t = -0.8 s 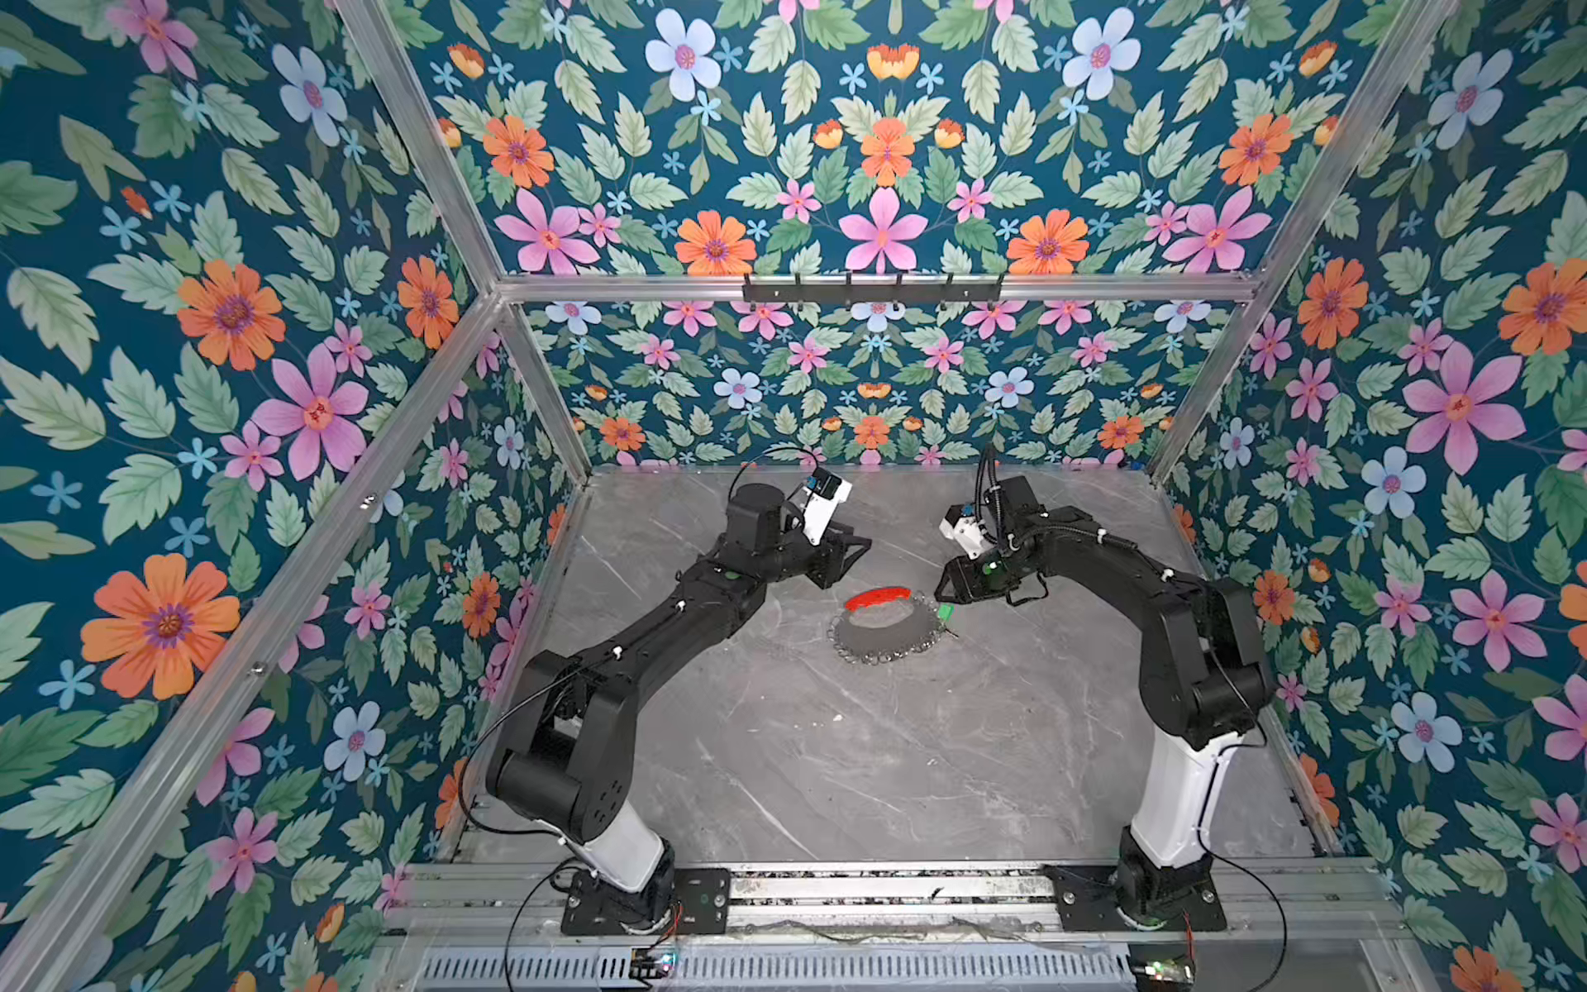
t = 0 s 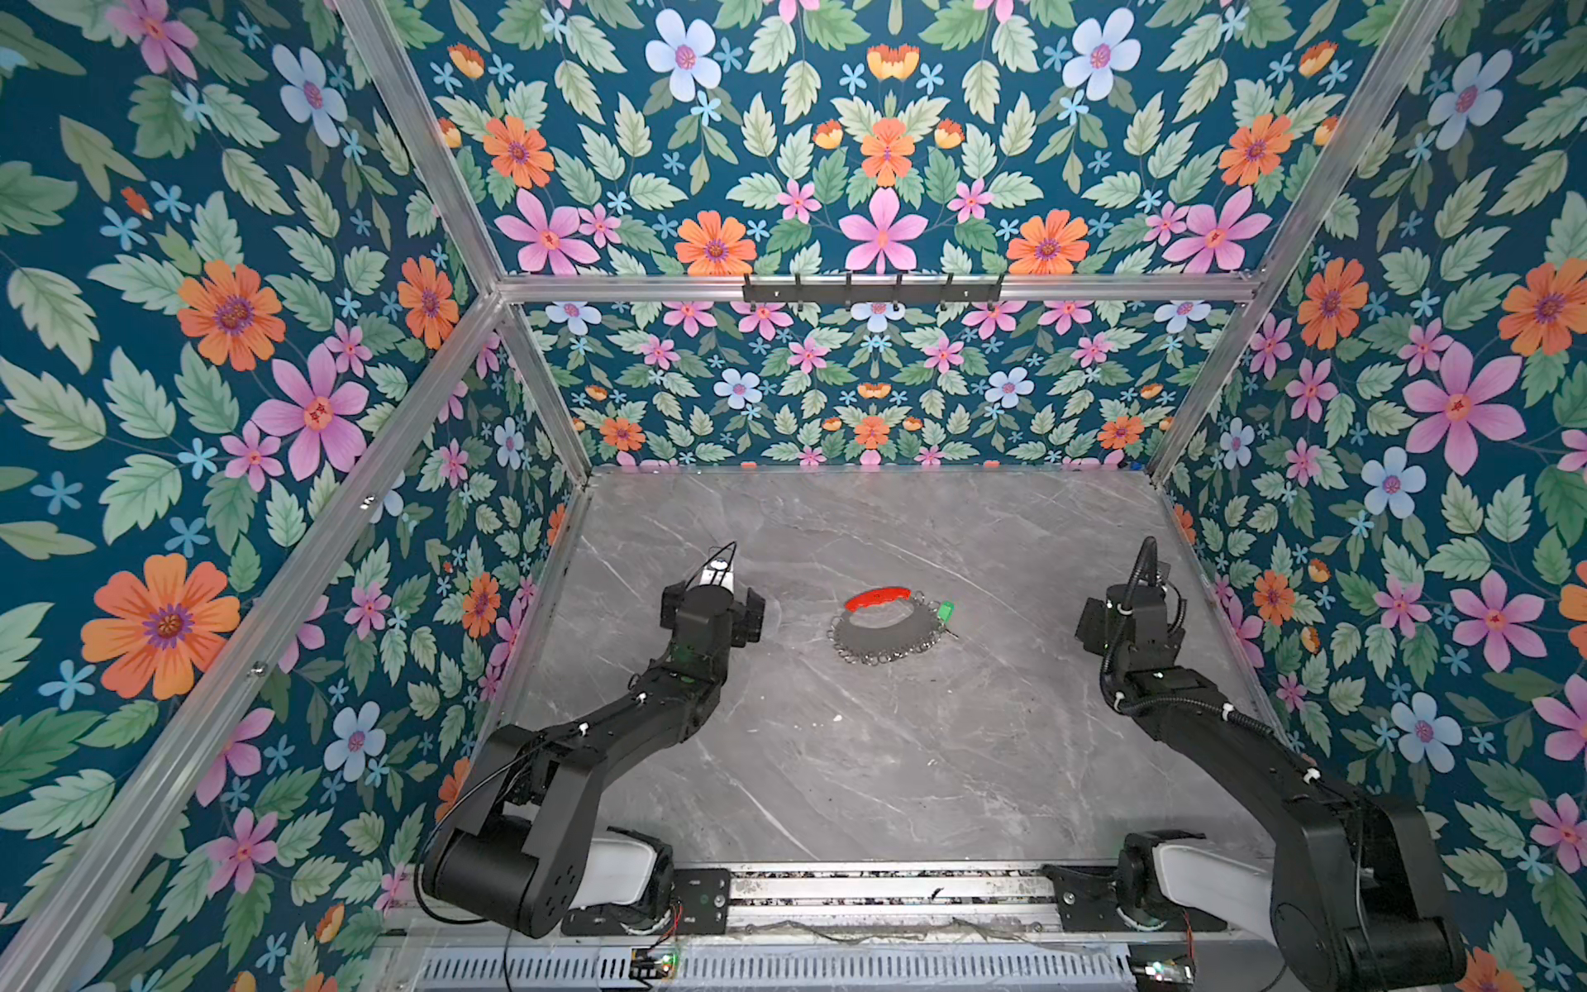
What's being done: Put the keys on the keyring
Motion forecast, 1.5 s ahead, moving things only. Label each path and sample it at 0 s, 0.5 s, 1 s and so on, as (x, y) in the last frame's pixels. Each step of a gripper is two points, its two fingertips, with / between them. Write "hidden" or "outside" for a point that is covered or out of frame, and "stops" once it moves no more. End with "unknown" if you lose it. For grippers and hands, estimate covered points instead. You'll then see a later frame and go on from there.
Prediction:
robot's left gripper: (689, 585)/(748, 593) (641, 608)/(701, 604) (623, 610)/(682, 601) (624, 606)/(685, 597)

